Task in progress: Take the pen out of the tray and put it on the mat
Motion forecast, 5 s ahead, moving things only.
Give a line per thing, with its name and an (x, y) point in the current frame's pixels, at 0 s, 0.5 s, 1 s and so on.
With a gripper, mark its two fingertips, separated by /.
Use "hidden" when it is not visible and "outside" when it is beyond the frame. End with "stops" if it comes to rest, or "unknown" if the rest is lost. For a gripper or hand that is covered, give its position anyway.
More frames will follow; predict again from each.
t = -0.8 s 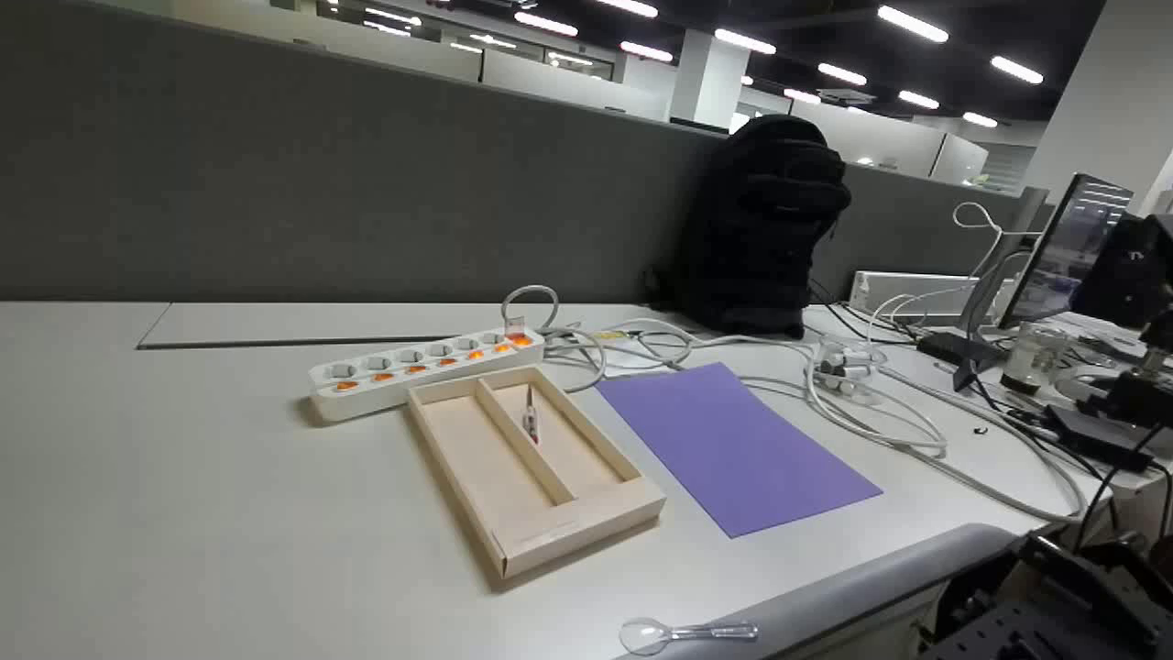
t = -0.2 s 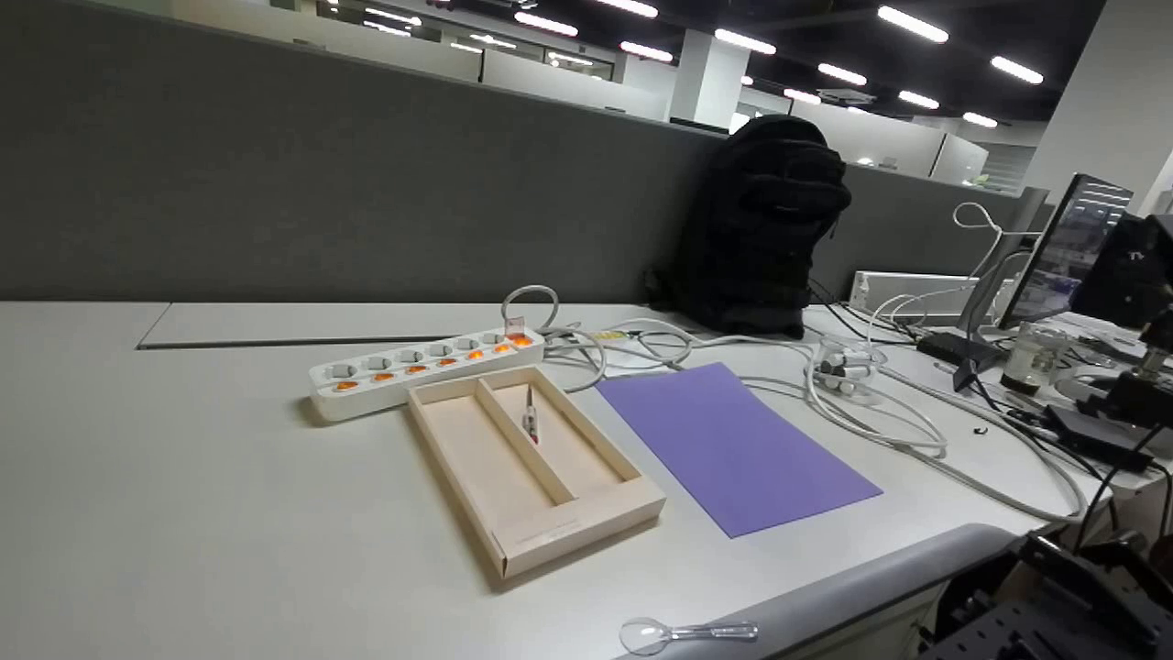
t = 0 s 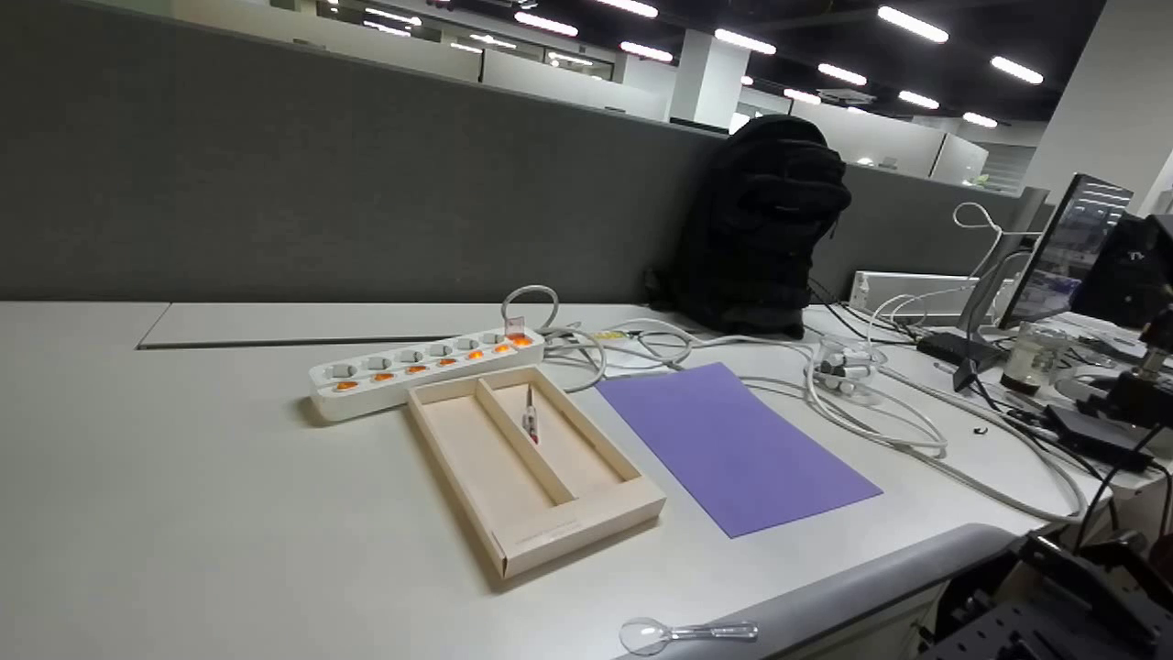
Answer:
black two-finger gripper: outside outside (653, 176)/(751, 158) (592, 247)/(696, 238) (571, 265)/(674, 276) (570, 291)/(657, 313) (541, 336)/(613, 365) (517, 366)/(578, 401) (509, 377)/(564, 416) (517, 390)/(572, 429) (518, 404)/(570, 440)

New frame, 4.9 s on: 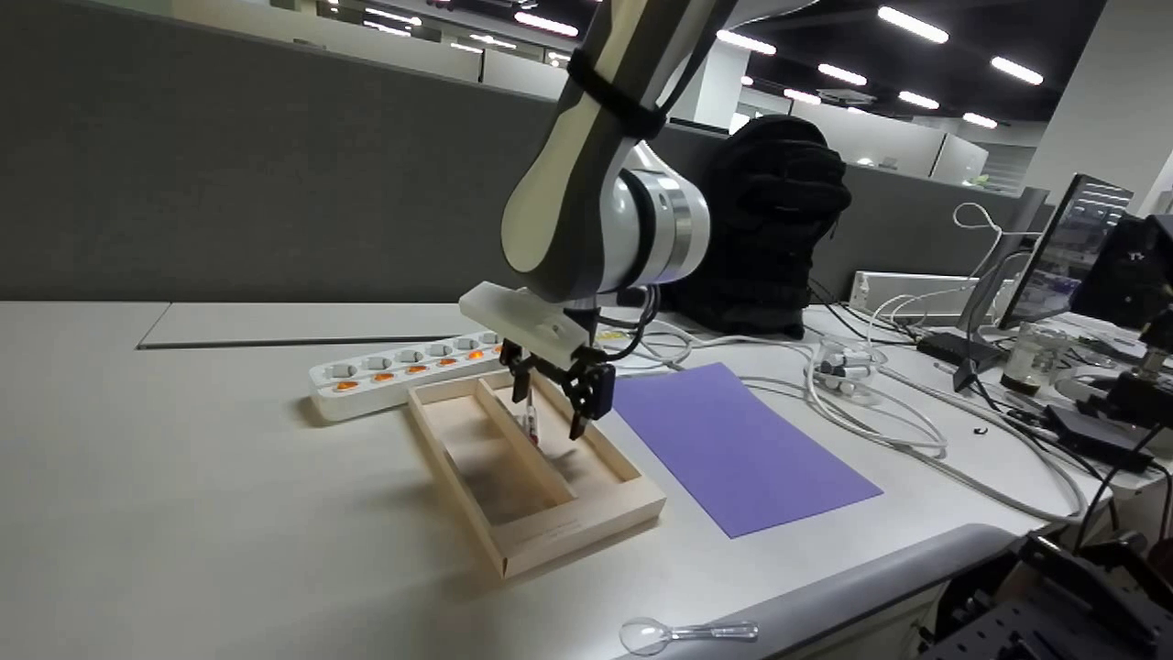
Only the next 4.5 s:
white pen with red end: (531, 416) (535, 416) (538, 416) (526, 400) (531, 383) (591, 368) (648, 360) (687, 391) (706, 424) (707, 442)
wooden two-compartment tray: (531, 466) (532, 465) (533, 464) (501, 459) (473, 454) stops
black two-finger gripper: (517, 401)/(574, 440) (522, 413)/(561, 439) (527, 424)/(548, 438) (519, 409)/(534, 418) (527, 392)/(540, 397) (584, 376)/(598, 382) (639, 368)/(654, 373) (679, 401)/(694, 407) (698, 433)/(713, 438) (699, 449)/(715, 456)

